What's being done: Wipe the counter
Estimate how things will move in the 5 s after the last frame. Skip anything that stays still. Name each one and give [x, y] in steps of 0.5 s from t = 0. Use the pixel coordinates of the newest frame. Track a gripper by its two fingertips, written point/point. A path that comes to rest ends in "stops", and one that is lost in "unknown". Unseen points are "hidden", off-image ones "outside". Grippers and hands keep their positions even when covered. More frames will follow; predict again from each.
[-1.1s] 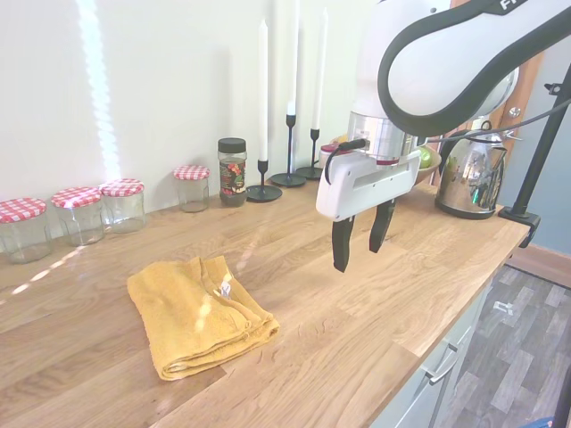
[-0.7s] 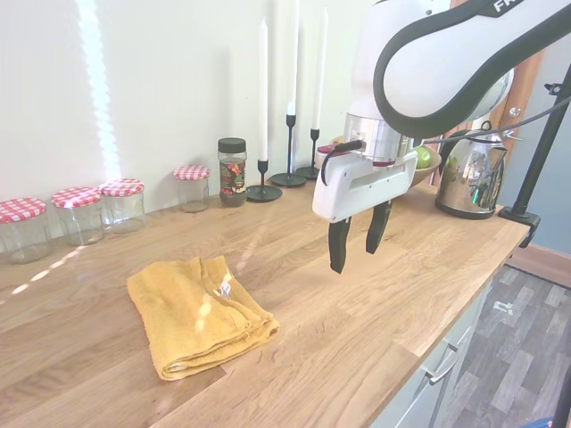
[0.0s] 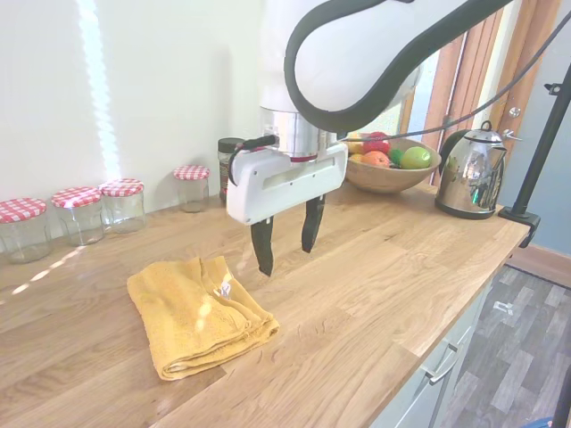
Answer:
yellow folded towel: [198, 317] [198, 317] [198, 317] [200, 316] [206, 312] [210, 308] [210, 306] [236, 289] [272, 265] [309, 241] [349, 226]
robot gripper: [268, 275]/[307, 251] [214, 297]/[259, 267] [178, 318]/[227, 282] [166, 336]/[215, 296] [176, 333]/[212, 299] [184, 324]/[206, 300] [187, 320]/[203, 302] [219, 298]/[231, 283] [264, 268]/[274, 256] [309, 238]/[316, 228] [349, 225]/[356, 216]

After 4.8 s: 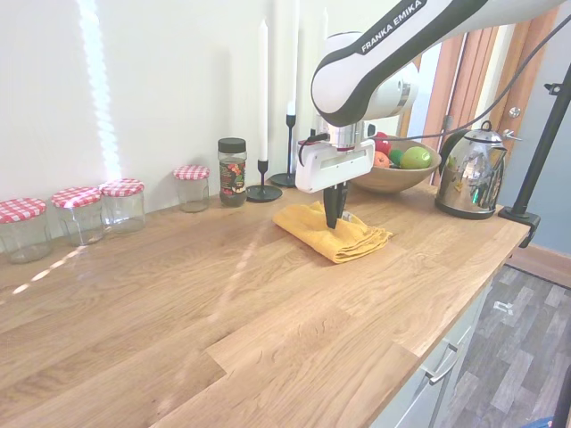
yellow folded towel: [332, 231] [367, 220] [382, 215] [373, 217] [340, 229] [303, 249] [263, 272] [216, 301] [177, 325] [174, 328] [170, 331]
robot gripper: [332, 228]/[339, 219] [367, 221]/[374, 213] [384, 218]/[390, 210] [370, 220]/[377, 212] [335, 235]/[342, 225] [297, 256]/[305, 246] [257, 279]/[265, 268] [208, 307]/[215, 296] [168, 331]/[174, 319] [164, 334]/[171, 322] [160, 338]/[175, 321]

